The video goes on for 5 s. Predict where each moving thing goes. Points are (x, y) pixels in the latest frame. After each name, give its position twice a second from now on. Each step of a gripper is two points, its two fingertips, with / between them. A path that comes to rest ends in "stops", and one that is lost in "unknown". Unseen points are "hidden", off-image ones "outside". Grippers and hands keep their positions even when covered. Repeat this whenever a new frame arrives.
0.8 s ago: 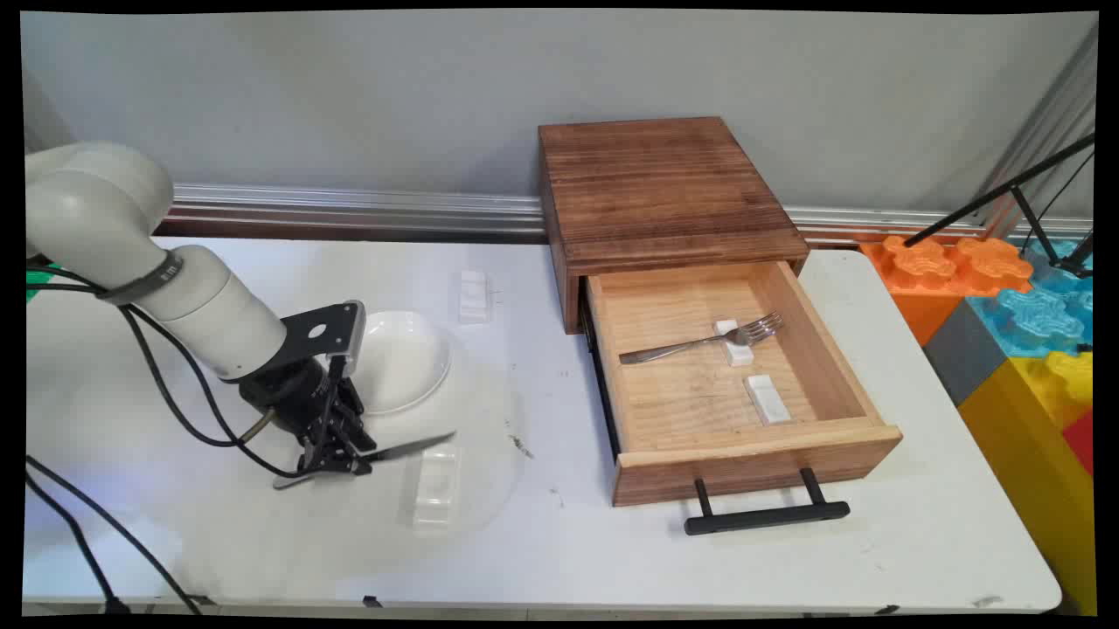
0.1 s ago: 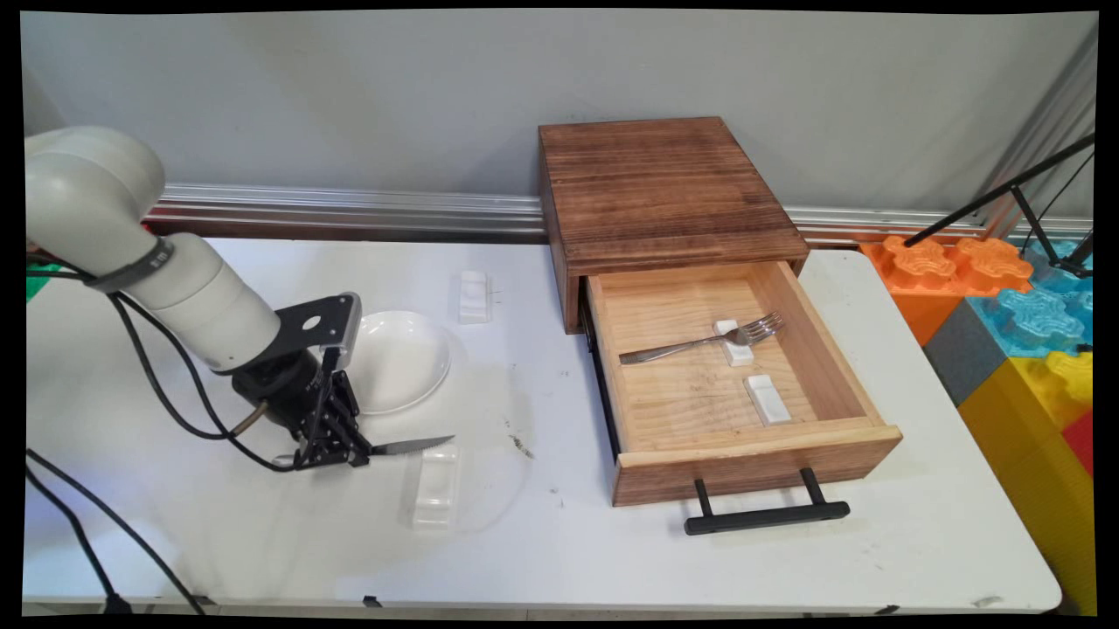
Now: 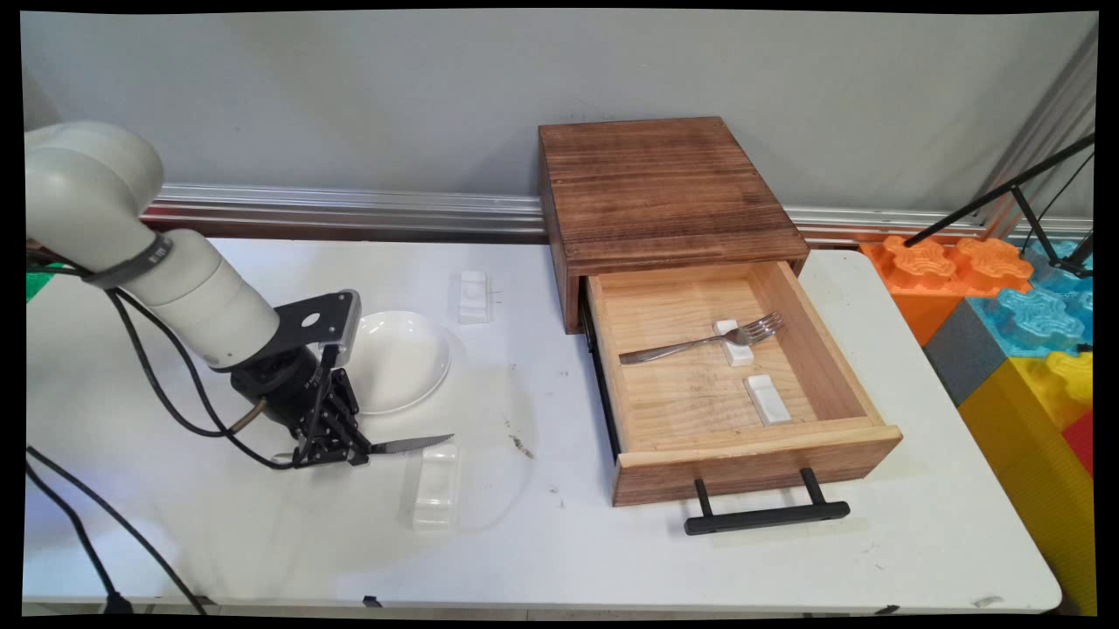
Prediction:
silver table knife: (362, 451) (369, 423) (385, 395) (453, 367) (521, 340) (593, 318) (669, 317) (715, 324) (733, 331) (751, 337) (762, 344)
black robot gripper: (362, 460)/(358, 446) (369, 432)/(366, 417) (385, 405)/(381, 389) (453, 378)/(449, 362) (521, 350)/(516, 335) (591, 328)/(586, 313) (672, 329)/(666, 313) (725, 331)/(718, 317) (742, 340)/(735, 325) (759, 348)/(752, 333) (769, 357)/(762, 341)

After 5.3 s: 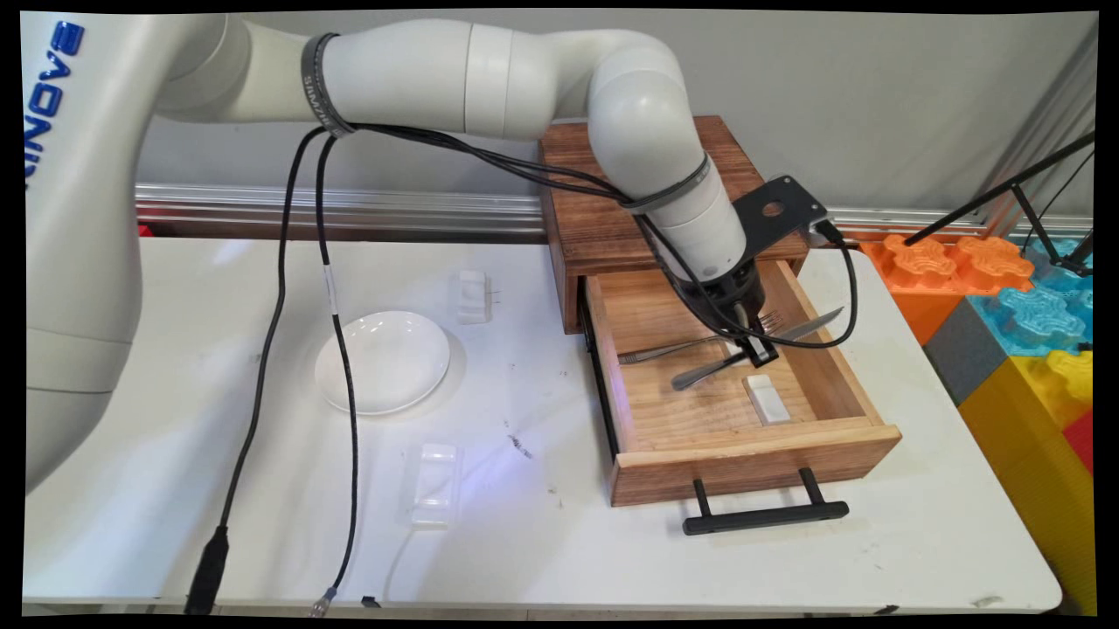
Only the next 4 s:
silver table knife: (757, 348) (746, 357) (736, 365) (729, 370) (725, 373) (725, 375) (724, 377) (722, 381) (714, 395)
black robot gripper: (764, 362)/(757, 346) (751, 369)/(744, 355) (741, 376)/(734, 362) (734, 381)/(727, 367) (729, 384)/(722, 370) (726, 387)/(719, 373) (722, 390)/(715, 376) (719, 395)/(712, 381) (720, 401)/(710, 382)

